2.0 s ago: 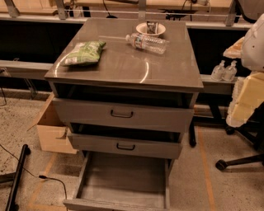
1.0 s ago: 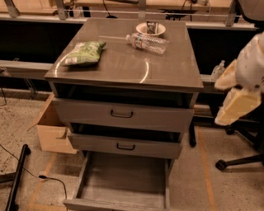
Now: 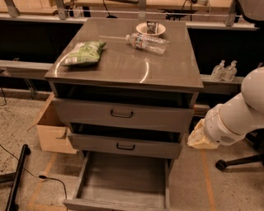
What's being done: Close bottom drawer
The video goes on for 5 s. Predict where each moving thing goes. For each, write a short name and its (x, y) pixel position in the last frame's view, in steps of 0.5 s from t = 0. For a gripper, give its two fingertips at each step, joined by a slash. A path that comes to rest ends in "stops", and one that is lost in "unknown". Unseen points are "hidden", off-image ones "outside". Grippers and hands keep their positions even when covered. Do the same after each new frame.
robot gripper with yellow fingers: (189, 139)/(189, 144) (179, 154)/(178, 159) (169, 170)/(168, 174) (159, 184)/(158, 189) (154, 186)/(153, 190) (152, 185)/(151, 189) (151, 187)/(150, 191) (150, 194)/(149, 198) (148, 204)/(147, 208) (148, 207)/(147, 209) (148, 209)/(147, 209)

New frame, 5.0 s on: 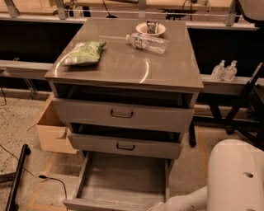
gray drawer with black handle: (122, 184) (122, 182) (123, 181) (123, 178) (124, 173) (125, 169) (125, 167) (126, 163) (126, 161) (127, 159) (127, 158)
robot gripper with yellow fingers: (148, 209)/(147, 209) (147, 209)/(146, 209) (146, 209)/(145, 209) (147, 205)/(145, 209) (148, 197)/(146, 202) (148, 188)/(146, 192) (149, 182)/(146, 186) (148, 175)/(145, 179) (147, 171)/(145, 174) (148, 167)/(145, 171) (148, 165)/(146, 168)

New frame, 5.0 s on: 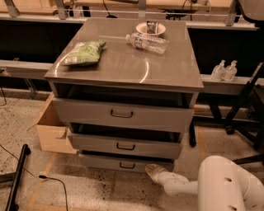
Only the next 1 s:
robot gripper with yellow fingers: (148, 165)/(146, 168) (150, 169)/(148, 172) (152, 173)/(150, 176)

